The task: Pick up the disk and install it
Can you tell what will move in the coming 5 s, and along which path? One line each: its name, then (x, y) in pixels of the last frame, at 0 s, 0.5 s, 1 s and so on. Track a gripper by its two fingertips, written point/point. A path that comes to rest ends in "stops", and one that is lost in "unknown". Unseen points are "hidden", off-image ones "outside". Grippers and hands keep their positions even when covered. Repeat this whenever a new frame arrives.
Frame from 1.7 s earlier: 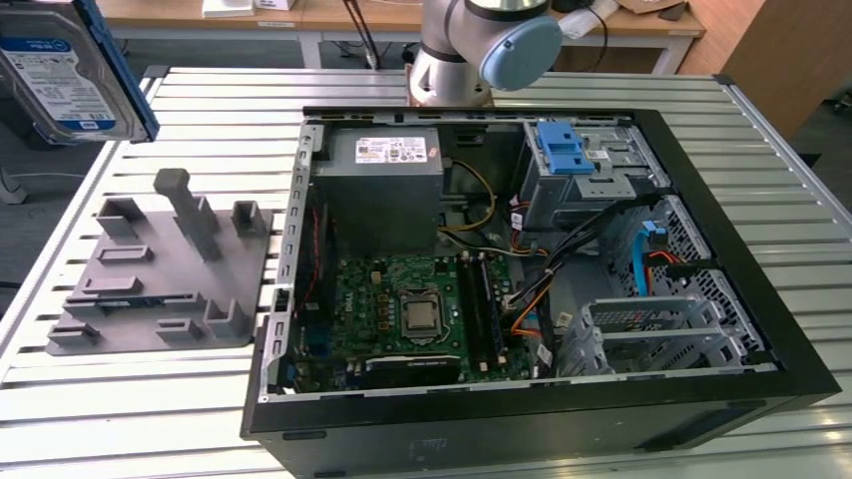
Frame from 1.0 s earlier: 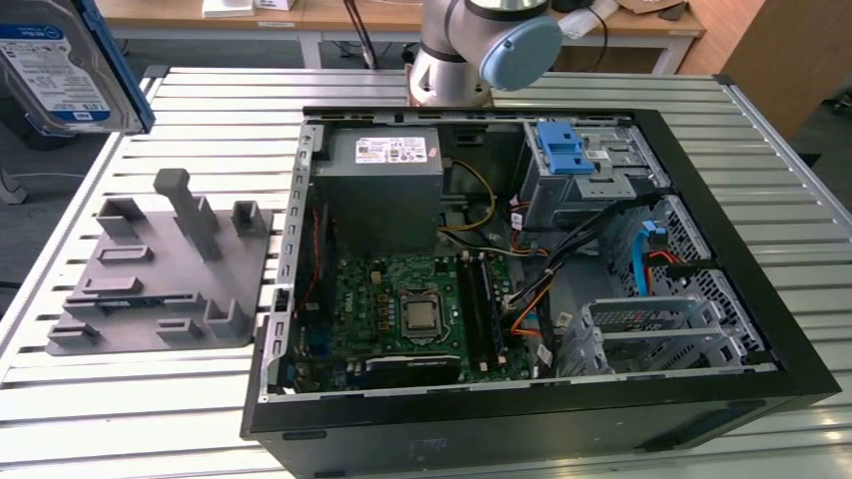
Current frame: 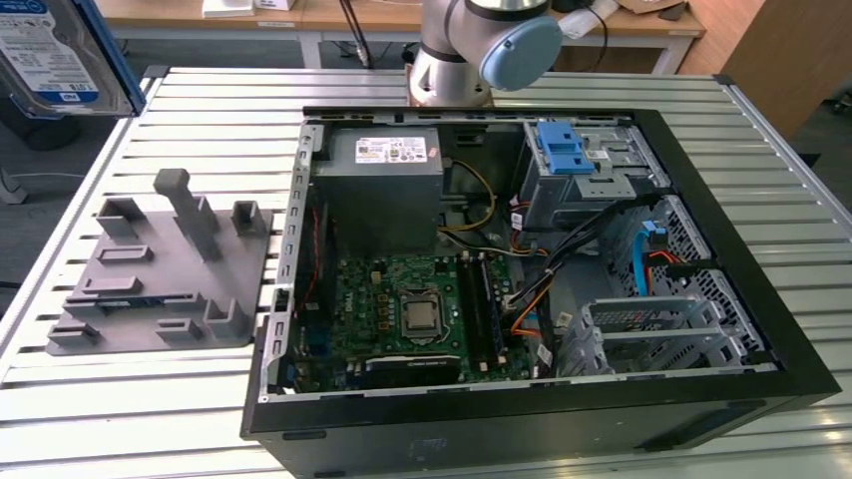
hard disk in blue caddy: (41, 36) (38, 29) (36, 25) (36, 25) (37, 25) (41, 25) (46, 25) (51, 25) (59, 25) (68, 25) (78, 25)

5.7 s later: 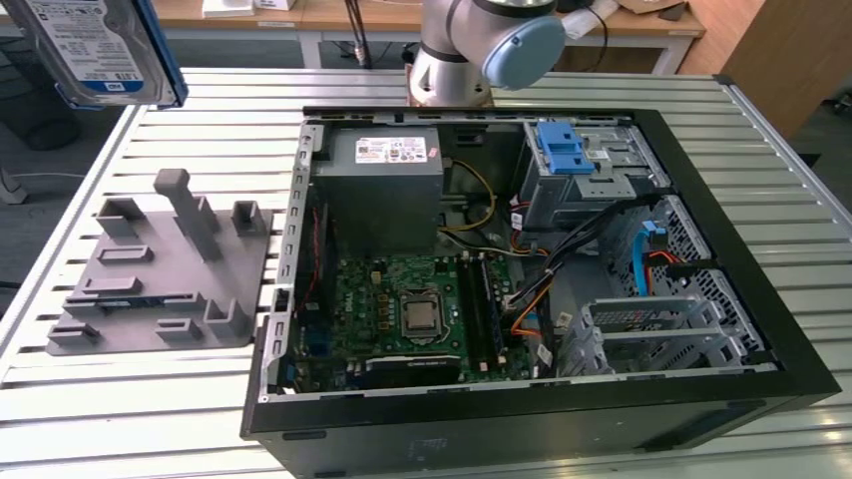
hard disk in blue caddy: (90, 25) (94, 27) (101, 28) (114, 29) (128, 30) (141, 30) (154, 31) (166, 31) (178, 32) (190, 32) (198, 32)

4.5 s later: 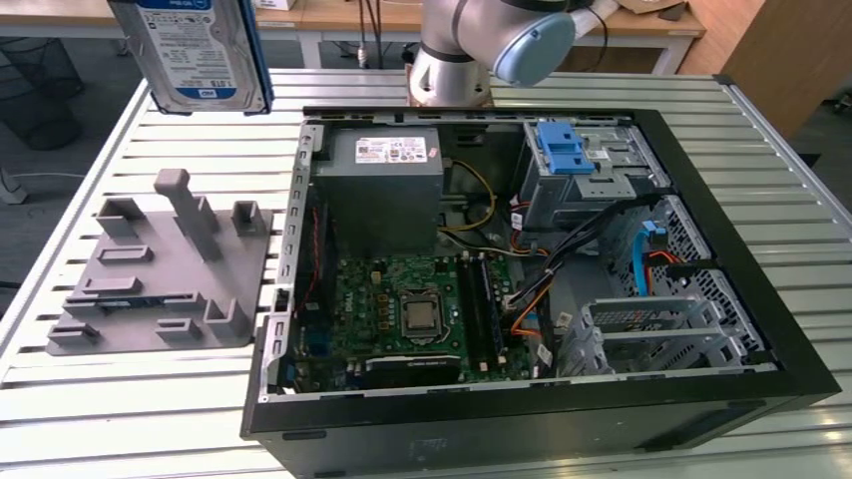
hard disk in blue caddy: (190, 32) (198, 32) (206, 33) (213, 33) (221, 33) (220, 37) (224, 39) (236, 39) (250, 39) (264, 40) (273, 40)
black robot gripper: (124, 3)/(132, 0) (132, 3)/(140, 0) (140, 4)/(148, 1) (148, 5)/(156, 1) (156, 5)/(164, 1) (155, 9)/(163, 3) (158, 12)/(166, 4) (172, 12)/(180, 4) (188, 12)/(196, 4) (202, 13)/(210, 5) (212, 14)/(220, 6)

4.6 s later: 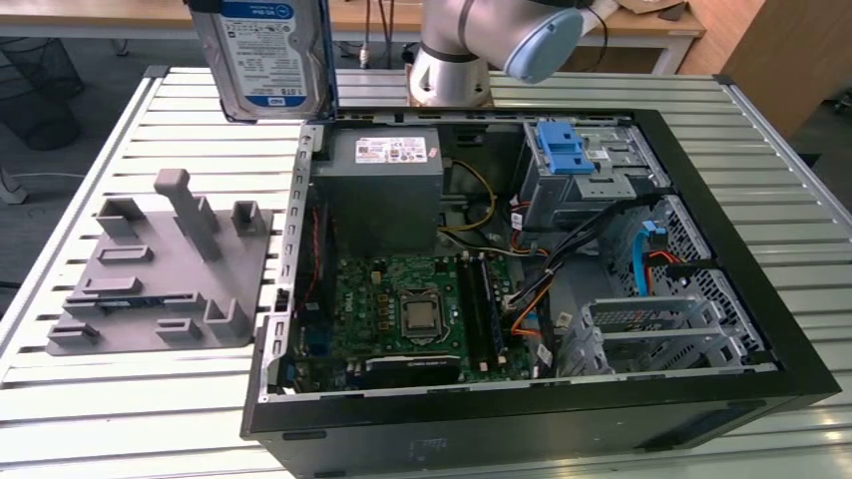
hard disk in blue caddy: (266, 40) (274, 40) (282, 41) (290, 41) (290, 45) (295, 47) (302, 48) (311, 48) (320, 48) stops
black robot gripper: (205, 13)/(213, 5) (214, 14)/(222, 6) (224, 14)/(231, 6) (233, 15)/(240, 7) (232, 18)/(238, 10) (237, 20)/(244, 12) (246, 21)/(253, 13) (256, 21)/(262, 13) (265, 21)/(271, 13) stops

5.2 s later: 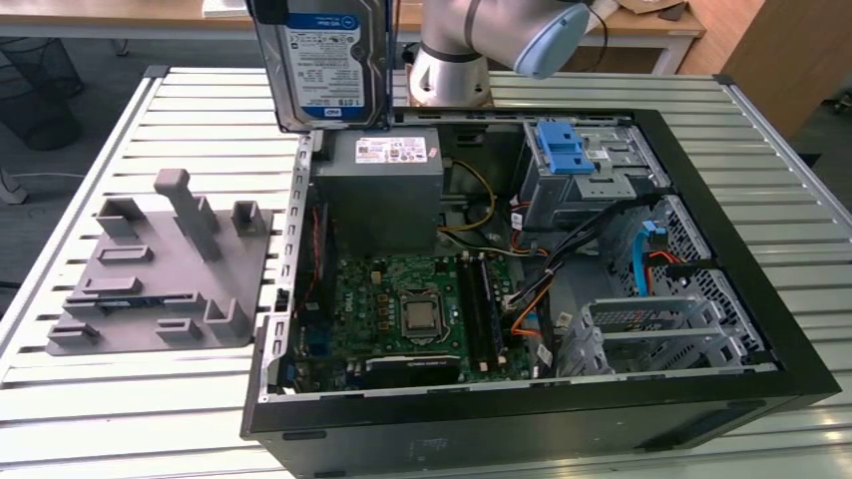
hard disk in blue caddy: (328, 51) (328, 56) (338, 60) (349, 63) (349, 69) (353, 73) (361, 75) (373, 76) (376, 80) (379, 84) (385, 87)
black robot gripper: (273, 25)/(278, 17) (273, 31)/(278, 23) (285, 35)/(289, 27) (296, 37)/(300, 29) (296, 45)/(300, 36) (299, 50)/(303, 41) (308, 52)/(312, 43) (321, 53)/(325, 44) (324, 58)/(328, 48) (327, 62)/(330, 53) (333, 65)/(336, 56)

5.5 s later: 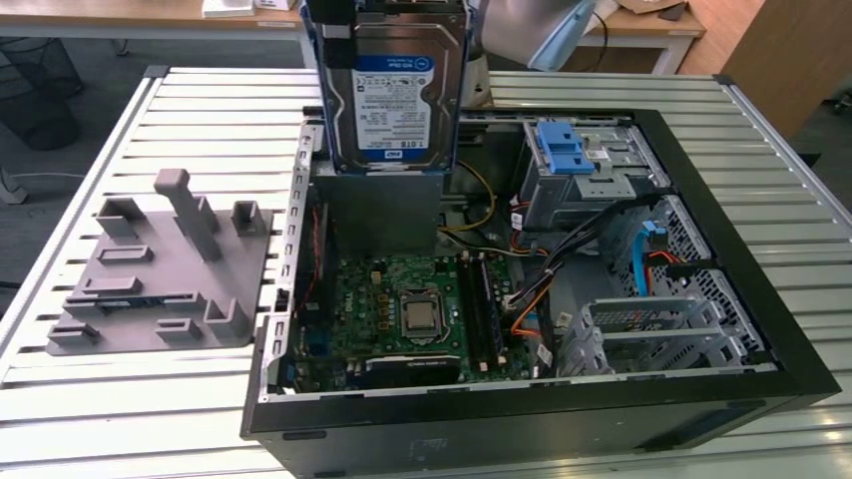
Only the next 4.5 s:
hard disk in blue caddy: (391, 89) (404, 95) (423, 99) (444, 100) (450, 101) stops
black robot gripper: (341, 68)/(343, 59) (353, 74)/(355, 65) (375, 78)/(377, 68) (399, 79)/(399, 70) (406, 80)/(406, 71) stops

